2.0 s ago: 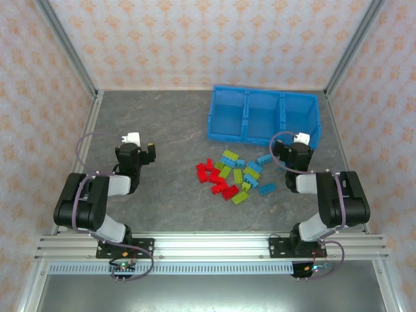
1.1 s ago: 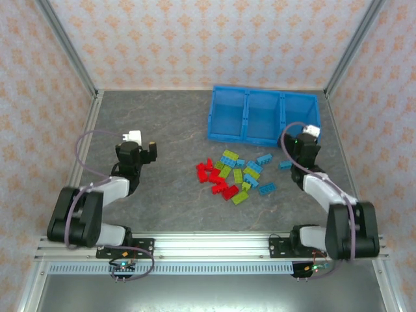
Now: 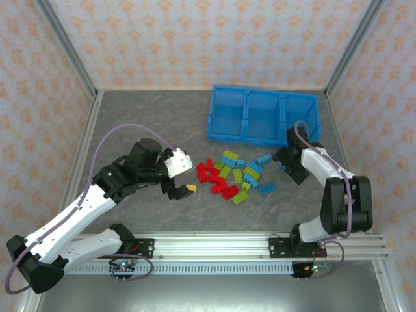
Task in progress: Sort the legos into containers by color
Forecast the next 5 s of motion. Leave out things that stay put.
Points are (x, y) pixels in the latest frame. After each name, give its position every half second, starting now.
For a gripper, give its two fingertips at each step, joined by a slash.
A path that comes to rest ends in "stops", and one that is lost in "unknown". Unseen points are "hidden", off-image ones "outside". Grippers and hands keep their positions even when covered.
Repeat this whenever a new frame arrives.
blue lego brick: (286, 165) (285, 166) hidden hidden hidden hidden hidden hidden hidden (288, 129) (288, 129)
red lego brick: (202, 176) (202, 176) (202, 176) (202, 176) (202, 176) (202, 176) hidden hidden hidden (228, 126) (228, 126)
robot's left gripper: (186, 160)/(195, 186) (185, 162)/(193, 188) (185, 159)/(194, 185) (179, 156)/(192, 180) (180, 147)/(198, 147) (191, 173)/(205, 169) (194, 179)/(204, 176) (206, 144)/(213, 142) (222, 113)/(230, 113) (220, 109)/(231, 110) (179, 134)/(193, 143)
robot's right gripper: (279, 162)/(295, 177) (286, 167)/(289, 170) (301, 131)/(304, 134) (293, 117)/(301, 124) (264, 132)/(276, 139) (249, 160)/(264, 166) (250, 160)/(266, 166) (253, 158)/(269, 164) (259, 155)/(275, 163) (260, 161)/(276, 168) (239, 193)/(253, 200)

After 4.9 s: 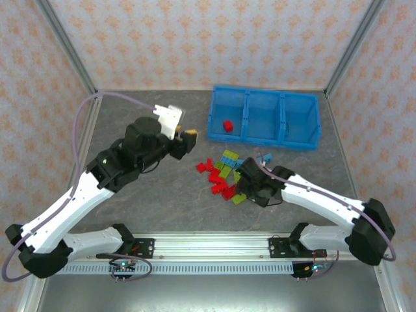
long green lego brick: (240, 198) (240, 198) (242, 197) (245, 195) hidden (266, 118) stops
blue lego brick: hidden hidden hidden hidden (267, 189) (267, 189) (267, 189) (267, 189) (267, 189) (276, 178) hidden
robot's left gripper: (182, 125)/(195, 131) (179, 142)/(194, 159) (178, 142)/(193, 160) (179, 145)/(194, 164) (180, 145)/(195, 164) (180, 146)/(195, 165) (181, 147)/(196, 166) (186, 150)/(200, 169) stops
robot's right gripper: (241, 190)/(256, 197) (236, 194)/(248, 202) (237, 195)/(251, 203) (239, 194)/(243, 197) (265, 166)/(269, 169) (261, 116)/(269, 120) (279, 135)/(292, 143) (266, 184)/(282, 202) (263, 181)/(275, 194) (272, 185)/(276, 191) (301, 119)/(307, 123)

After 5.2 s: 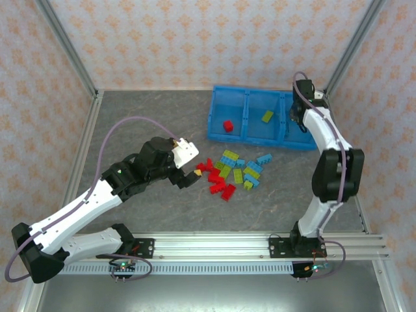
red lego brick: (209, 164) (209, 164) (209, 164) (209, 165) (209, 166) hidden hidden hidden (233, 118) stops
blue lego brick: (264, 159) (264, 159) (264, 159) (264, 159) (264, 159) (264, 159) (264, 159) (264, 159) (264, 159) (274, 145) (284, 131)
robot's left gripper: (182, 147)/(198, 170) (178, 145)/(196, 165) (191, 147)/(208, 147) (204, 158)/(214, 158) (206, 161)/(210, 162) (215, 126)/(219, 126) (225, 102)/(232, 103) (215, 101)/(225, 103) (185, 143)/(202, 164) (188, 158)/(200, 185) (193, 162)/(203, 188)
robot's right gripper: (302, 116)/(308, 118) (299, 116)/(310, 122) (273, 145)/(286, 153) (271, 158)/(285, 168) (270, 161)/(285, 170) (271, 159)/(285, 169) (273, 157)/(287, 168) (275, 160)/(288, 174) (259, 156)/(268, 167) (270, 165)/(274, 168) (307, 129)/(311, 132)

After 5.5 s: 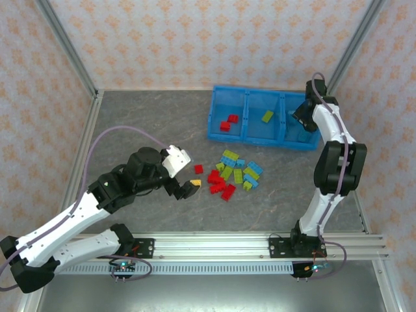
small green lego brick: (247, 186) (247, 186) hidden (246, 186) hidden hidden (252, 118) stops
blue lego brick: (251, 181) (251, 181) hidden hidden (271, 184) stops
blue lego brick: (255, 168) (255, 168) hidden hidden hidden (263, 161) (263, 161) hidden hidden hidden hidden
robot's left gripper: (184, 158)/(199, 180) (190, 156)/(211, 168) (190, 155)/(210, 169) (190, 156)/(210, 171) (190, 156)/(210, 172) (184, 157)/(206, 163) (181, 167)/(199, 163) (188, 173)/(204, 170) (195, 169)/(201, 167) (223, 127)/(230, 127) (226, 109)/(237, 111)
robot's right gripper: (300, 118)/(309, 126) (259, 160)/(272, 168) (242, 186)/(254, 193) (245, 184)/(252, 189) (257, 163)/(262, 167) (263, 114)/(272, 119) (259, 119)/(273, 127) (251, 160)/(266, 168) (249, 161)/(264, 169) (246, 157)/(261, 166) (257, 159)/(272, 169)

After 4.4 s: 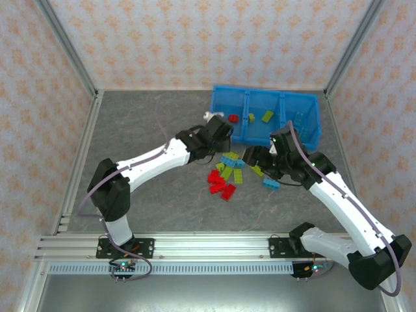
blue lego brick: (271, 184) (271, 184) (271, 184) (271, 185) hidden hidden hidden (292, 121) hidden hidden hidden
robot's left gripper: (218, 141)/(225, 141) (228, 109)/(238, 110) (211, 107)/(223, 109) (180, 139)/(199, 154) (185, 149)/(200, 174) (185, 152)/(199, 177) (180, 151)/(195, 176) (181, 152)/(195, 177) (184, 154)/(197, 179) stops
robot's right gripper: (246, 158)/(260, 166) (254, 159)/(268, 168) (269, 164)/(287, 177) (260, 177)/(281, 187) (264, 175)/(277, 182) (295, 127)/(305, 137) (296, 112)/(308, 126) (262, 148)/(280, 160) (250, 165)/(269, 176) (256, 171)/(267, 179) (269, 120)/(279, 130)

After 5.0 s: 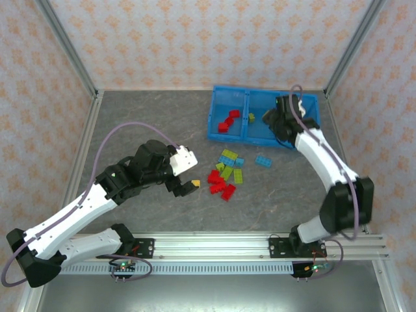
long red lego brick: (218, 188) (218, 188) (218, 188) hidden hidden hidden hidden hidden hidden (226, 110) (226, 110)
long red lego brick: (216, 179) (216, 179) (216, 179) hidden hidden hidden (200, 179) stops
red lego brick: (214, 174) (214, 174) (214, 174) hidden hidden hidden (209, 163) stops
robot's left gripper: (186, 155)/(198, 180) (186, 157)/(198, 181) (187, 155)/(205, 167) (211, 183)/(221, 188) (211, 188)/(218, 193) (215, 186)/(219, 189) (231, 116)/(236, 117) (224, 107)/(233, 110) (199, 127)/(209, 135) (178, 153)/(192, 176) (180, 154)/(192, 180)
robot's right gripper: (269, 119)/(279, 129) (261, 102)/(273, 115) (259, 126)/(276, 136) (260, 158)/(278, 167) (260, 158)/(277, 167) (257, 159)/(274, 168) (259, 154)/(275, 165) (264, 156)/(279, 168) (235, 174)/(254, 182) (219, 185)/(237, 192) (230, 188)/(238, 191)

